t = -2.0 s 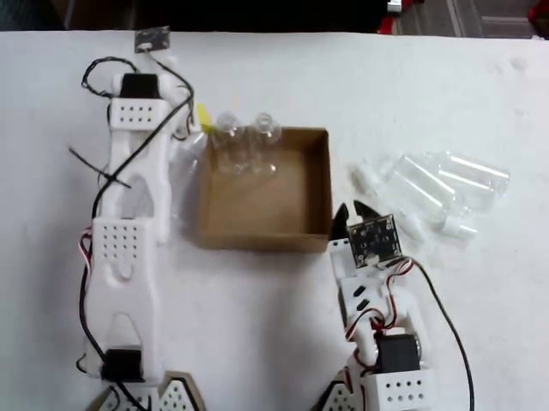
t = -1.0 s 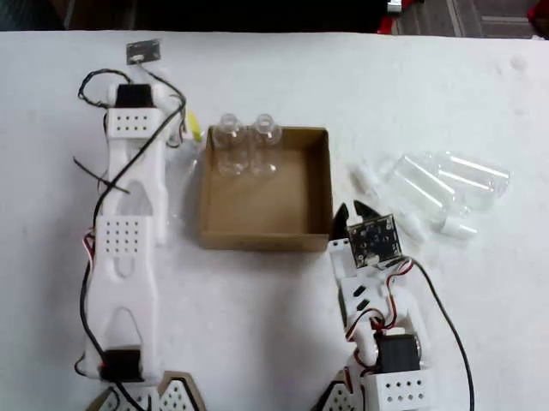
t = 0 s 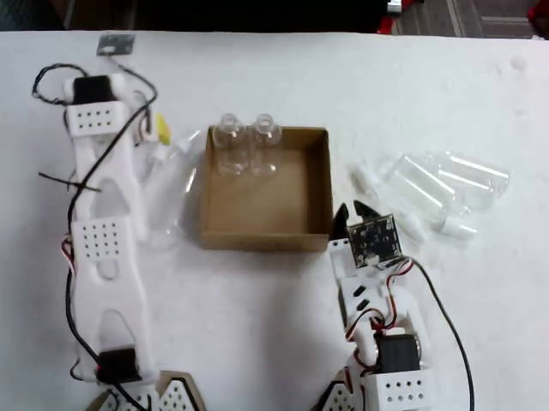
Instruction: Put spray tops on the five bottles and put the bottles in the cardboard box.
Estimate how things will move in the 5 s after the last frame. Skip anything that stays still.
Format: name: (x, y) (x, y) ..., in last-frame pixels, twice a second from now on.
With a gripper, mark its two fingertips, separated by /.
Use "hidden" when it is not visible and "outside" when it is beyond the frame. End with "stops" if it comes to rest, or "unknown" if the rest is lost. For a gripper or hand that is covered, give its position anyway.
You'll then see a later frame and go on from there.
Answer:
cardboard box: (266, 189) (267, 190) (271, 191) (275, 192) stops
clear plastic bottle: (231, 146) (232, 146) (238, 145) (243, 145) stops
clear plastic bottle: (265, 145) (267, 146) (272, 146) (277, 147) stops
clear plastic bottle: (171, 193) (176, 193) (177, 193) (179, 193) (178, 193) (172, 190) (179, 187) (197, 186) (220, 183) (237, 187) (241, 189)
left gripper: (167, 145)/(135, 147) (202, 158)/(170, 155) (206, 161)/(173, 157) (209, 165)/(177, 159) (207, 167)/(180, 161) (196, 154)/(180, 149) (205, 129)/(187, 125) (219, 120)/(200, 115) (230, 127)/(212, 123) (244, 143)/(228, 140) (250, 150)/(236, 146)

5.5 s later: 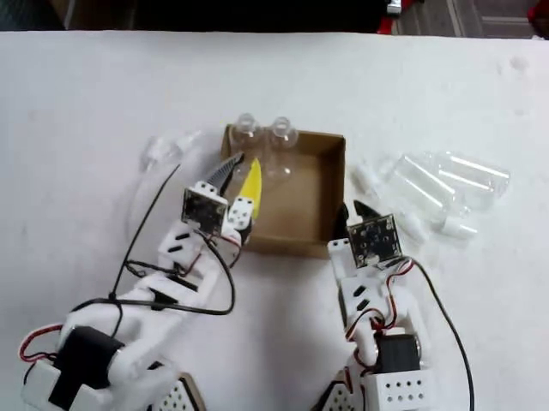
clear plastic bottle: (247, 145) (247, 145) (247, 145) (247, 145) (247, 145) (247, 145) (247, 145) (247, 145) (245, 145) (241, 147) (236, 150)
left gripper: (256, 158)/(243, 153) (252, 155)/(238, 152) (250, 147)/(227, 143) (240, 141)/(207, 139) (203, 151)/(169, 154) (174, 165)/(146, 168) (164, 175)/(147, 176) (158, 167)/(146, 170) stops
right gripper: (344, 203)/(355, 200) (344, 203)/(355, 200) (344, 203)/(355, 200) (344, 203)/(355, 200) (347, 199)/(358, 196) (353, 188)/(365, 184) (362, 158)/(375, 155) (369, 145)/(382, 143) (352, 145)/(366, 142) (374, 143)/(389, 138) (407, 141)/(422, 134)

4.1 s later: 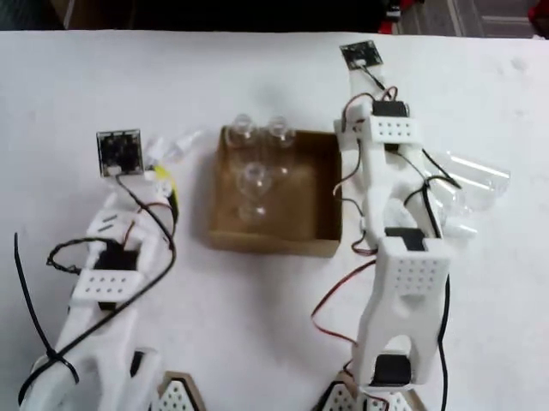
clear plastic bottle: (244, 146) (240, 148) (235, 150) stops
clear plastic bottle: (424, 190) (424, 190) (424, 190) (424, 190) (424, 190) (424, 190) (422, 192) (415, 200) (409, 208) (411, 212) (411, 212)
white spray top: (368, 184) (368, 184) (368, 184) (368, 184) (368, 184) (368, 184) (367, 186) (363, 188) (353, 192) (346, 195) (346, 195)
white spray top: (409, 224) (409, 224) (409, 224) (409, 224) (409, 224) (409, 224) (408, 225) (403, 227) (397, 233) stops
right gripper: (348, 145)/(363, 141) (381, 142)/(396, 137) (414, 140)/(428, 133) (422, 142)/(438, 132) (425, 145)/(441, 132) (428, 148)/(444, 132) (427, 160)/(446, 141) (421, 171)/(442, 150) (415, 177)/(435, 154) (422, 174)/(440, 154) (427, 176)/(441, 159)

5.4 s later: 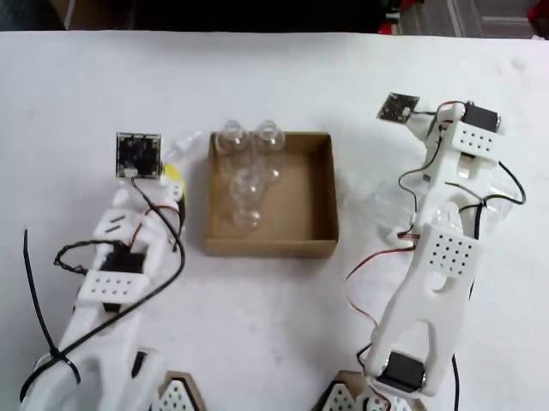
clear plastic bottle: (472, 187) (477, 167) (466, 150) (432, 134) (388, 141) (338, 136) (311, 134) (310, 136) (312, 141) (313, 146) (313, 149)
right gripper: (427, 177)/(439, 163) (456, 124)/(472, 114) (468, 82)/(488, 78) (455, 54)/(480, 63) (407, 68)/(431, 77) (344, 78)/(368, 80) (314, 85)/(335, 84) (312, 91)/(332, 90) (310, 102)/(329, 100) (307, 112)/(326, 110) (305, 117)/(328, 113)

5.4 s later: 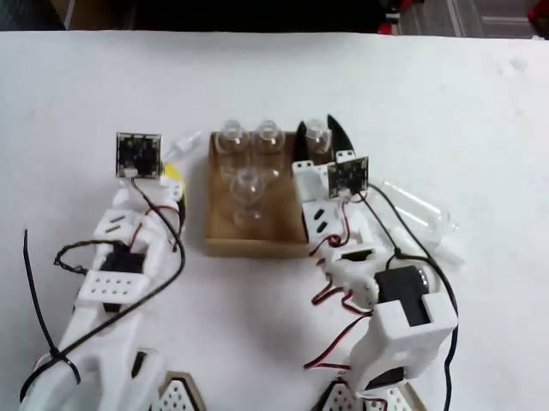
right gripper: (303, 121)/(329, 115) (327, 111)/(359, 105) (351, 101)/(389, 96) (369, 139)/(409, 133) (364, 177)/(402, 172) (348, 200)/(381, 197) (340, 219)/(370, 217) (339, 244)/(367, 242) (338, 271)/(365, 269) (338, 283)/(365, 280) (338, 283)/(365, 280)

